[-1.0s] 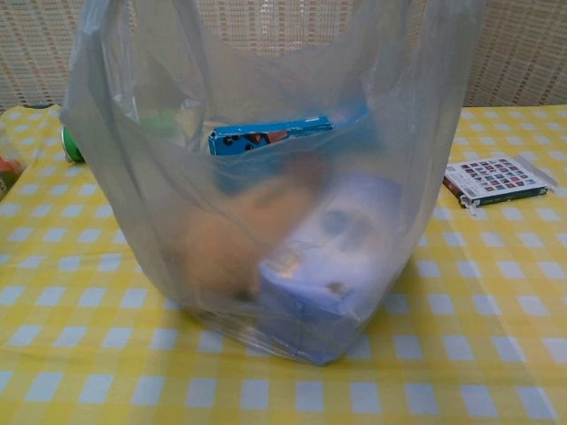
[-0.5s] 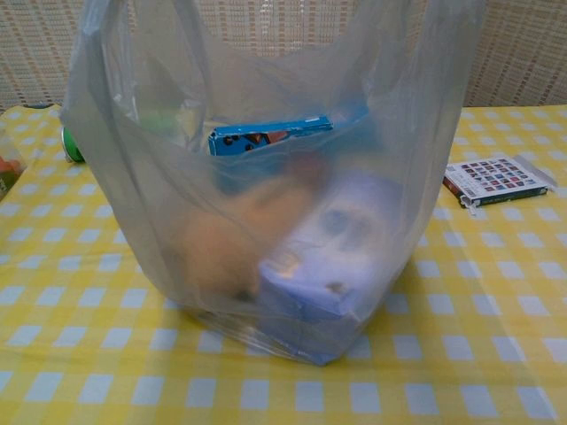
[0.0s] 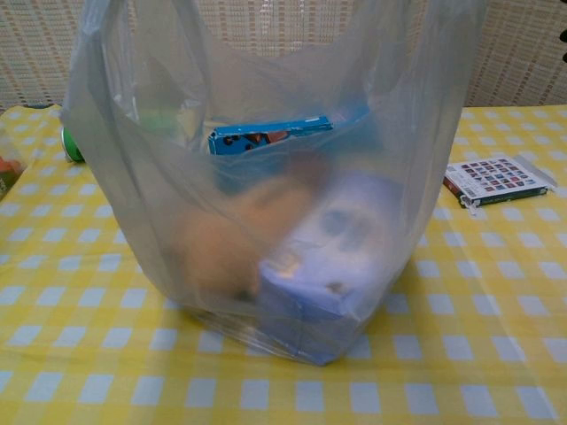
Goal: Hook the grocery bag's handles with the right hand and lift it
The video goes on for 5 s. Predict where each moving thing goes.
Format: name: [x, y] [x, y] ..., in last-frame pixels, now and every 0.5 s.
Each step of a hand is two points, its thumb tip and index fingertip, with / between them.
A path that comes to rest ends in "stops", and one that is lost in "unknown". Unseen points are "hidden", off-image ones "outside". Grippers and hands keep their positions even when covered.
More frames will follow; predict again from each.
translucent plastic grocery bag: [270, 173] [272, 173] [273, 173] [273, 173] [268, 175] [268, 179] [267, 183] [270, 189] [276, 192] [276, 194] [275, 201]
right robot hand: outside outside outside outside outside outside [442, 119]/[257, 1] [367, 147]/[209, 7] [346, 176]/[192, 27] [346, 179]/[187, 32] [335, 218]/[168, 62]

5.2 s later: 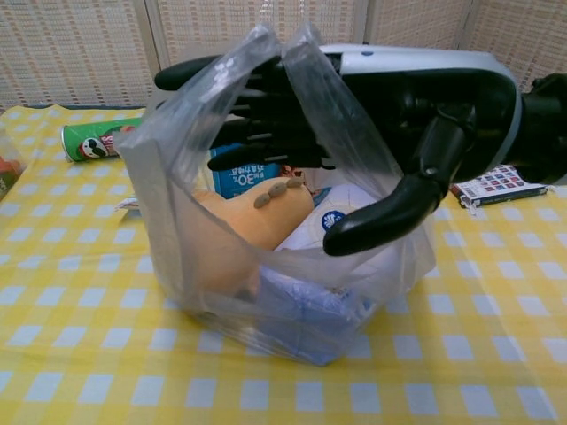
translucent plastic grocery bag: [274, 205] [265, 213] [246, 218] [224, 223] [215, 228] [216, 224] [234, 209] [257, 195] [273, 184] [299, 156] [337, 120]
orange plush toy: [241, 230] [241, 230] [237, 232] [226, 239] [222, 241] [219, 241] [224, 239] [229, 236] [233, 225] [253, 186] [301, 124]
blue cookie box: [273, 166] [273, 166] [273, 166] hidden hidden hidden hidden [271, 171] [275, 163] [302, 140] [361, 102]
lavender wet wipes pack: [330, 259] [329, 259] [327, 261] [318, 268] [315, 271] [311, 274] [313, 273] [315, 272] [318, 265] [330, 237] [352, 189]
right robot hand: [327, 243]/[157, 81] [251, 250]/[110, 94] [167, 255]/[50, 100] [84, 238]/[0, 92] [41, 244]/[0, 110] [15, 158]/[0, 69] [60, 32]/[12, 19] [111, 0]/[31, 0] outside outside outside

